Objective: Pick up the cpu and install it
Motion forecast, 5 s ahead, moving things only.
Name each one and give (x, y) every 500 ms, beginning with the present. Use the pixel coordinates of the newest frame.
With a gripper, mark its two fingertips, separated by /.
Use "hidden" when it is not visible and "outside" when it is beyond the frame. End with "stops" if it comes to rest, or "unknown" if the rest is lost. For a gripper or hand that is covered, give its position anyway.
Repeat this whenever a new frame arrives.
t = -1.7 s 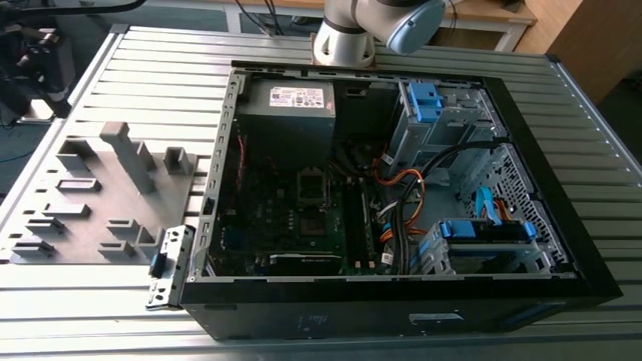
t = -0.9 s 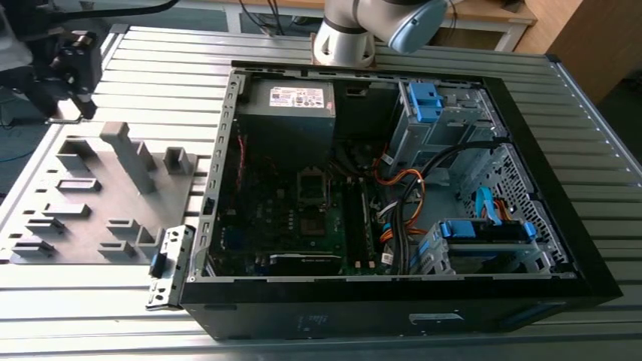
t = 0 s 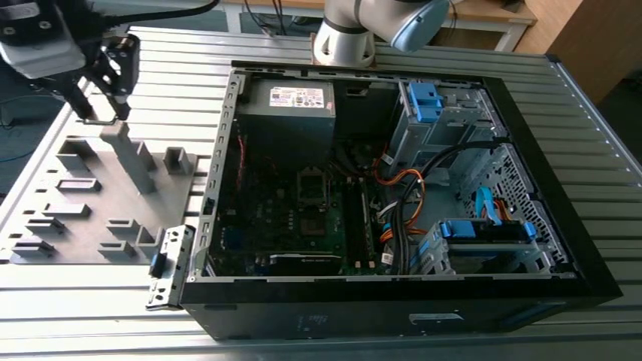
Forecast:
square silver CPU: (101, 114) (116, 115) (133, 115) (149, 116) (164, 116) (181, 116) (197, 117) (213, 118) (228, 118) (245, 119) (262, 120)
gripper: (124, 123)/(91, 122) (140, 123)/(107, 122) (156, 123)/(124, 122) (172, 123)/(140, 123) (187, 123)/(155, 123) (202, 123)/(170, 123) (216, 124)/(185, 123) (231, 124)/(200, 123) (245, 124)/(214, 123) (260, 124)/(229, 124) (278, 124)/(248, 124)

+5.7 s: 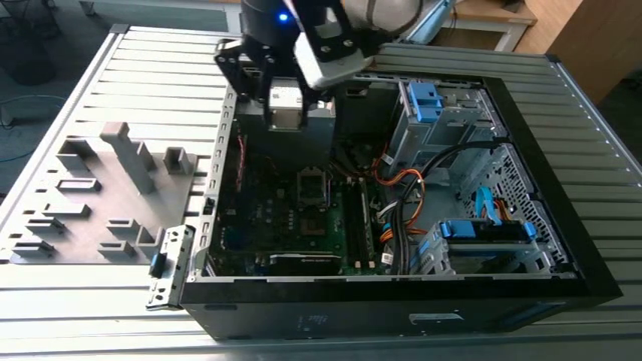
square silver CPU: (286, 120) (303, 121) (320, 122) (337, 122) (352, 122) (355, 123) (355, 123) (355, 125) stops
gripper: (303, 124)/(273, 124) (320, 125)/(290, 124) (336, 125)/(307, 124) (352, 125)/(323, 124) (365, 125)/(336, 125) stops

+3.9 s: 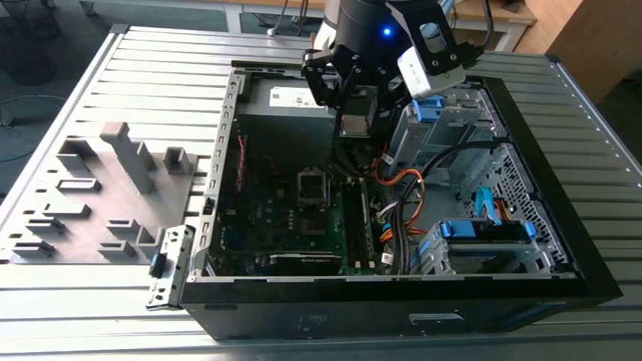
square silver CPU: (354, 126) (354, 127) (353, 128) (353, 129) (351, 137) (347, 145) (345, 149) stops
gripper: (368, 128)/(339, 128) (368, 129)/(339, 128) (368, 129)/(339, 128) (367, 132)/(339, 131) (366, 137)/(338, 137) (362, 147)/(334, 147) (359, 151)/(330, 150) stops

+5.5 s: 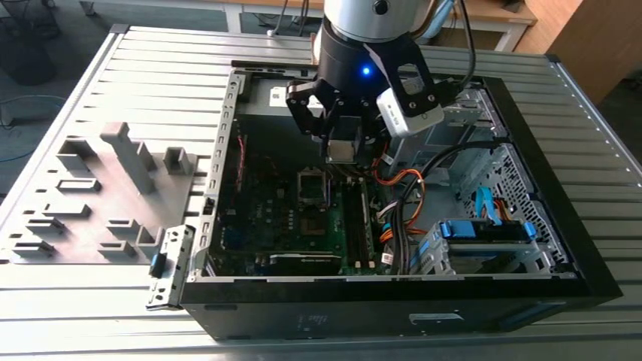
square silver CPU: (341, 151) (338, 155) (334, 159) (331, 163) (329, 167) (327, 172) (325, 177) (323, 181) (320, 187) (319, 189) (319, 192)
gripper: (356, 154)/(328, 153) (352, 155)/(323, 154) (349, 159)/(321, 159) (347, 165)/(319, 164) (344, 169)/(317, 169) (342, 173)/(315, 173) (341, 179)/(314, 179) (339, 184)/(313, 184) (337, 187)/(310, 187) (335, 190)/(309, 190) (335, 194)/(309, 194)

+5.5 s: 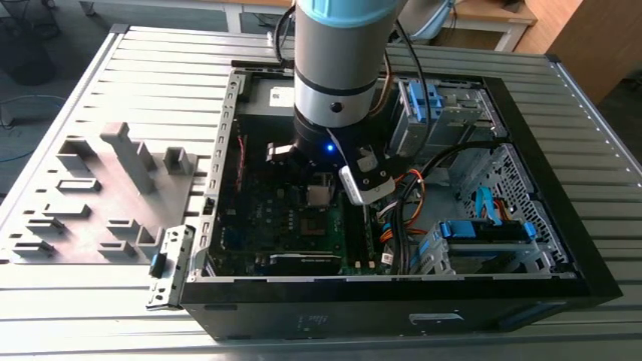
square silver CPU: (318, 196) (317, 199) (317, 203) (316, 206) (315, 210) (315, 214) (315, 217) (314, 219) stops
gripper: (334, 198)/(309, 197) (333, 201)/(308, 201) (333, 204)/(308, 204) (332, 208)/(307, 207) (332, 211)/(307, 211) (331, 215)/(307, 215) (331, 218)/(307, 218) stops

